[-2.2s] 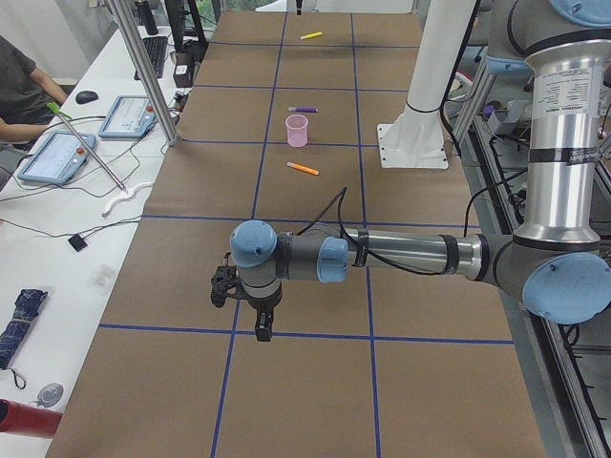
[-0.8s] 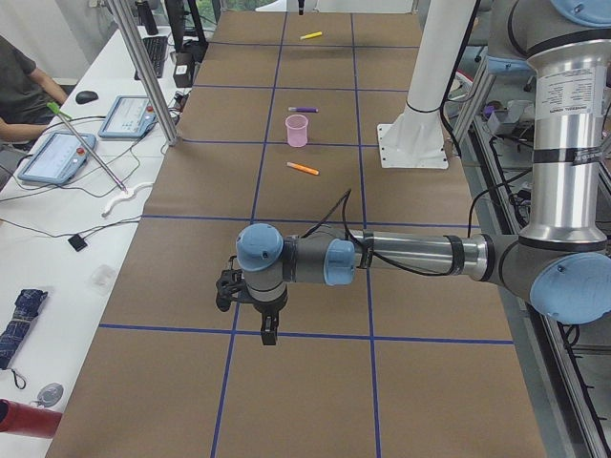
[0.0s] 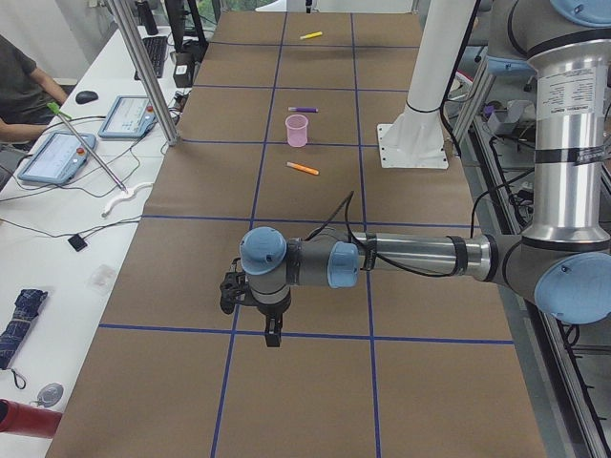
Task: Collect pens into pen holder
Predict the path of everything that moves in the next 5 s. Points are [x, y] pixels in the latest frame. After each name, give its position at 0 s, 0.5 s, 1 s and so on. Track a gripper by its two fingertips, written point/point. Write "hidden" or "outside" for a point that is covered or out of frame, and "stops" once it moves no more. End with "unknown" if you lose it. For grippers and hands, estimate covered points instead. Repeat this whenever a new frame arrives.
robot's left gripper: [276, 340]/[280, 306] [277, 336]/[281, 301] [282, 334]/[284, 300] [282, 334]/[285, 300] [282, 334]/[285, 299] [282, 333]/[284, 298] [281, 332]/[284, 297] [281, 331]/[284, 296] [281, 331]/[284, 296] [280, 330]/[284, 295] [279, 324]/[283, 290]
robot's right gripper: [309, 16]/[308, 9] [311, 16]/[310, 10] [312, 20]/[309, 12] [309, 35]/[304, 28] [313, 37]/[307, 30] [309, 37]/[305, 31] [310, 40]/[306, 34] [312, 41]/[309, 35] [312, 40]/[310, 37] [312, 40]/[311, 38] [303, 35]/[303, 33]

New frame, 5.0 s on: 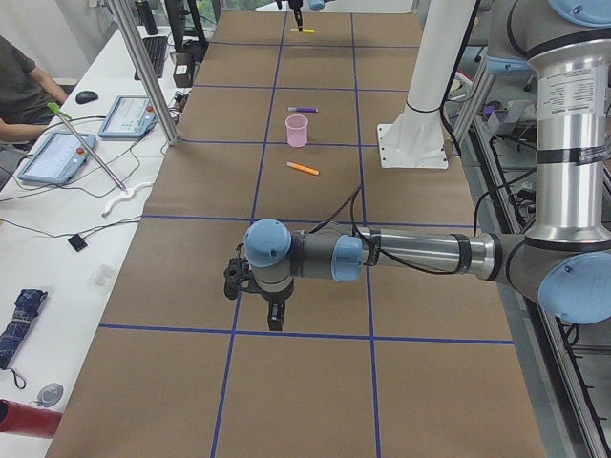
yellow pen: [303, 31] [291, 27] [285, 49] [280, 74] [282, 92] [287, 106] [292, 119] [296, 129] stops
robot's left gripper: [279, 324]/[283, 290] [273, 312]/[279, 278] [268, 305]/[276, 272] [265, 301]/[274, 268] [265, 300]/[274, 268] [265, 300]/[273, 267] [263, 296]/[273, 264] [256, 274]/[269, 247] [254, 264]/[272, 245] [247, 259]/[265, 245] [250, 264]/[266, 252]
robot's right gripper: [303, 35]/[303, 33] [290, 30]/[291, 28] [282, 44]/[282, 43] [276, 74]/[277, 74] [281, 94]/[282, 93] [287, 105]/[288, 104] [289, 108]/[290, 105] [284, 102]/[287, 97] [283, 84]/[286, 80] [287, 73]/[290, 69] [292, 69]/[294, 65]

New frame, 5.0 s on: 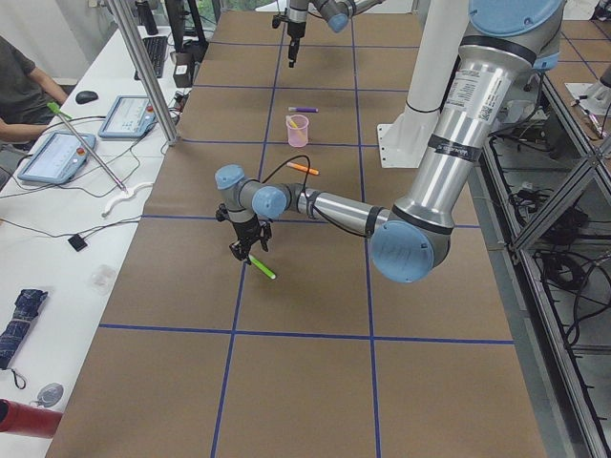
green pen: [261, 266] [261, 266] [261, 266] [260, 261] [259, 252] [258, 243] [263, 200] [270, 153] [278, 127] [287, 111] [292, 117]
robot's left gripper: [250, 264]/[266, 252] [251, 263]/[264, 252] [251, 263]/[263, 254] [253, 267]/[263, 258] [256, 265]/[260, 262] [253, 246]/[257, 243] [256, 189]/[260, 187] [267, 136]/[270, 134] [274, 111]/[277, 110] [281, 105]/[284, 103] [287, 107]/[290, 105]

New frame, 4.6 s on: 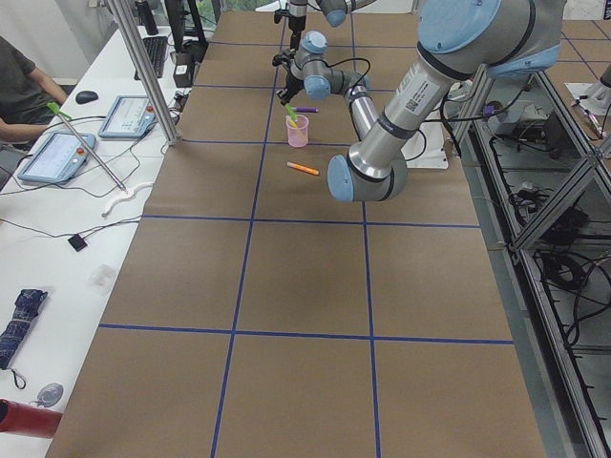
green pen: [288, 108] [292, 119] [296, 129] hidden hidden hidden hidden hidden hidden hidden hidden
robot's left gripper: [283, 105]/[285, 103] [286, 107]/[292, 104] [275, 115]/[287, 102] [263, 160]/[275, 144] [261, 176]/[273, 160] [261, 179]/[274, 163] stops
robot's right gripper: [294, 61]/[297, 53] [294, 61]/[297, 53] [291, 67]/[295, 59] [296, 88]/[300, 80] [304, 106]/[307, 97] [300, 110]/[302, 102] [300, 112]/[301, 105] [303, 114]/[304, 108] [304, 114]/[304, 111] [300, 106]/[300, 104] [291, 92]/[293, 91]

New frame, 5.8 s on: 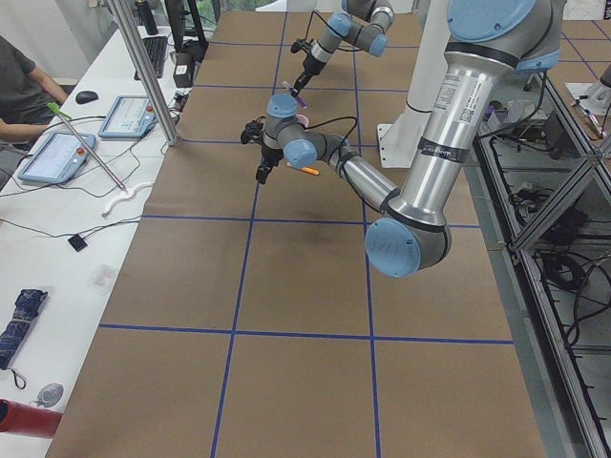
orange pen: [303, 169] [303, 169] [303, 169] [303, 169] [303, 169] [303, 169] [303, 169] [303, 169] [303, 169] [298, 160] [290, 146]
robot's left gripper: [262, 184]/[274, 167] [262, 184]/[274, 168] [263, 185]/[275, 168] [268, 173]/[279, 158] [288, 163]/[299, 152] [292, 165]/[302, 154] [293, 168]/[302, 158] [295, 170]/[303, 161] [296, 172]/[303, 163] stops
robot's right gripper: [294, 100]/[295, 99] [295, 109]/[296, 108] [293, 111]/[297, 107] [290, 98]/[298, 91] [286, 80]/[292, 71] [285, 70]/[291, 61] stops

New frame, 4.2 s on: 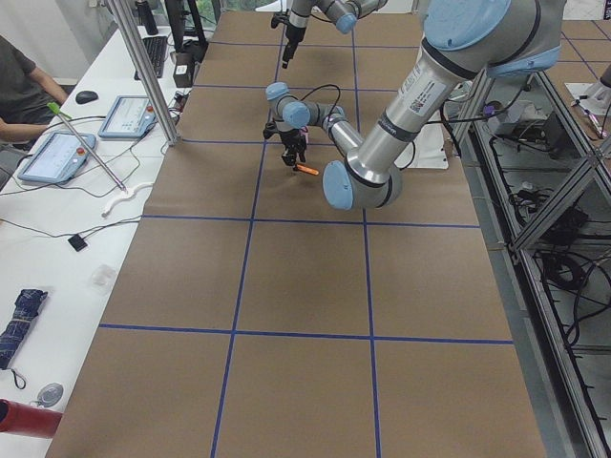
orange pen: [303, 169] [295, 155] [287, 141] [280, 127] [280, 113] [281, 102] [286, 107] [290, 112] [294, 117] [295, 121] [296, 125]
robot's left gripper: [297, 172]/[303, 163] [298, 172]/[303, 166] [293, 162]/[295, 160] [275, 126]/[277, 123] [270, 97]/[272, 95] [278, 103]/[280, 100] [286, 109]/[288, 106] [289, 110]/[291, 108] [288, 121]/[296, 108] [274, 151]/[282, 133] [250, 212]/[263, 192]
robot's right gripper: [285, 71]/[291, 61] [285, 71]/[291, 61] [285, 70]/[290, 61] [284, 69]/[290, 60] [283, 68]/[289, 59] [283, 68]/[289, 59] [283, 69]/[289, 59] [283, 68]/[289, 59] [282, 67]/[288, 58] [279, 55]/[284, 45] [276, 32]/[278, 21]

